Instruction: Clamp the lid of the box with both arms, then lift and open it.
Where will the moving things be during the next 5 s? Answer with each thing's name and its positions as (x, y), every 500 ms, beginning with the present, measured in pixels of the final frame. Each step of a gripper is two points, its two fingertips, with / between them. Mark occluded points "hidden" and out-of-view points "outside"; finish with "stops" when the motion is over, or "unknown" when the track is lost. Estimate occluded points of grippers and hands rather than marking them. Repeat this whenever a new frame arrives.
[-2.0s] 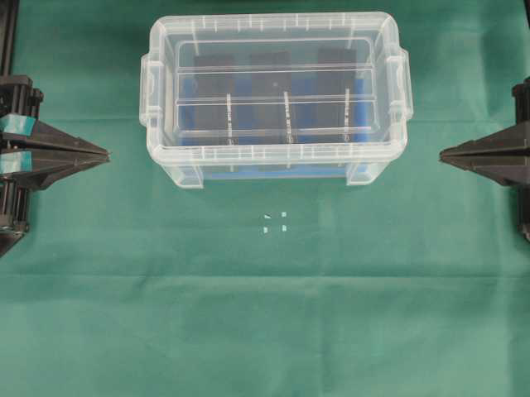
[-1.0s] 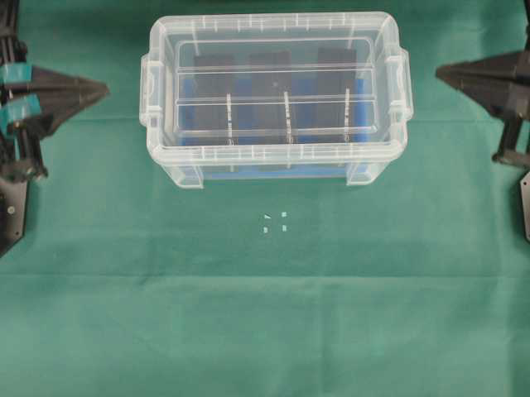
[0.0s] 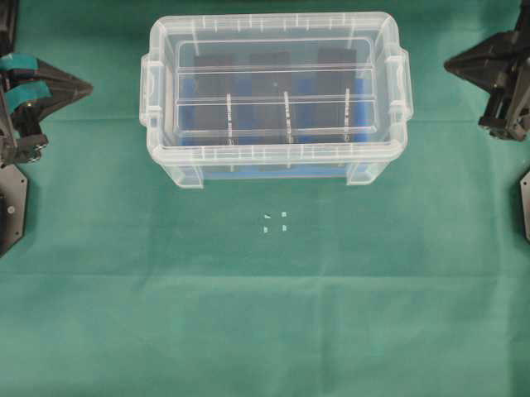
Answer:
clear plastic lid: (276, 87) (276, 87) (276, 87) (276, 87) (276, 87) (276, 86) (277, 85) (278, 84) (275, 81) (273, 78) (274, 76)
robot's left gripper: (86, 88)/(87, 89) (54, 121)/(55, 121) (51, 124)/(51, 125) (38, 133)/(38, 134) (76, 127)/(76, 128) (133, 102)/(133, 102) (149, 92)/(149, 92) (148, 92)/(149, 92) (145, 94)/(145, 94) (139, 88)/(139, 89) (138, 86)/(138, 86)
robot's right gripper: (454, 64)/(455, 62) (476, 99)/(477, 97) (474, 98)/(475, 96) (473, 96)/(473, 94) (454, 92)/(455, 89) (425, 82)/(425, 80) (405, 84)/(405, 81) (403, 83)/(404, 81) (399, 79)/(399, 76) (403, 71)/(404, 69) (409, 69)/(409, 66)

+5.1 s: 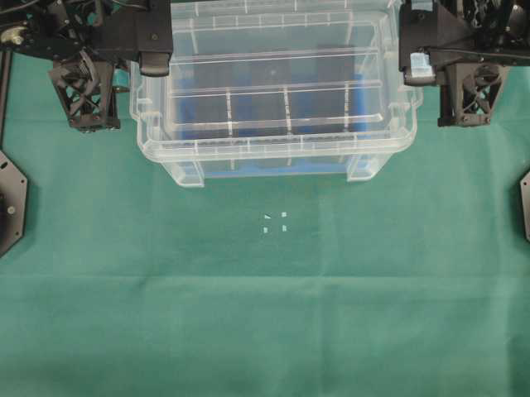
clear plastic lid: (274, 75) (272, 90) (274, 135) (275, 179) (272, 224) (271, 241) (270, 252) (269, 261) (268, 270) (266, 273) (265, 273)
robot's left gripper: (137, 86)/(137, 87) (132, 97)/(132, 98) (132, 133)/(132, 134) (133, 185)/(133, 185) (128, 232)/(128, 233) (127, 246)/(127, 246) (137, 264)/(137, 264) (146, 271)/(146, 271) (147, 271)/(147, 272) (117, 270)/(117, 270) (109, 271)/(108, 271)
robot's right gripper: (409, 70)/(409, 68) (408, 87)/(409, 85) (406, 120)/(407, 117) (411, 165)/(411, 162) (411, 216)/(412, 214) (410, 229)/(410, 227) (401, 243)/(401, 241) (387, 266)/(387, 263) (386, 268)/(386, 266) (418, 263)/(418, 260) (431, 259)/(431, 257)

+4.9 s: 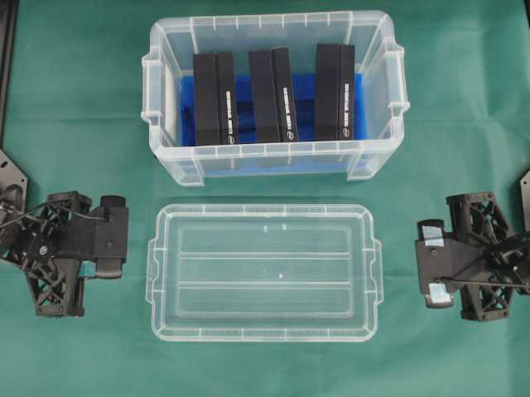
robot's left gripper: (107, 269)/(107, 270) (115, 298)/(115, 299) (135, 316)/(135, 316) (164, 248)/(163, 248) (147, 114)/(147, 114) (124, 37)/(124, 37) (108, 42)/(108, 42) (106, 40)/(106, 41) (108, 53)/(108, 53) (109, 59)/(109, 59) (110, 60)/(110, 61)
robot's right gripper: (432, 259)/(432, 257) (416, 278)/(416, 275) (384, 288)/(384, 285) (372, 220)/(372, 217) (412, 61)/(413, 57) outside outside outside outside (439, 3)/(441, 0) (438, 7)/(439, 4)

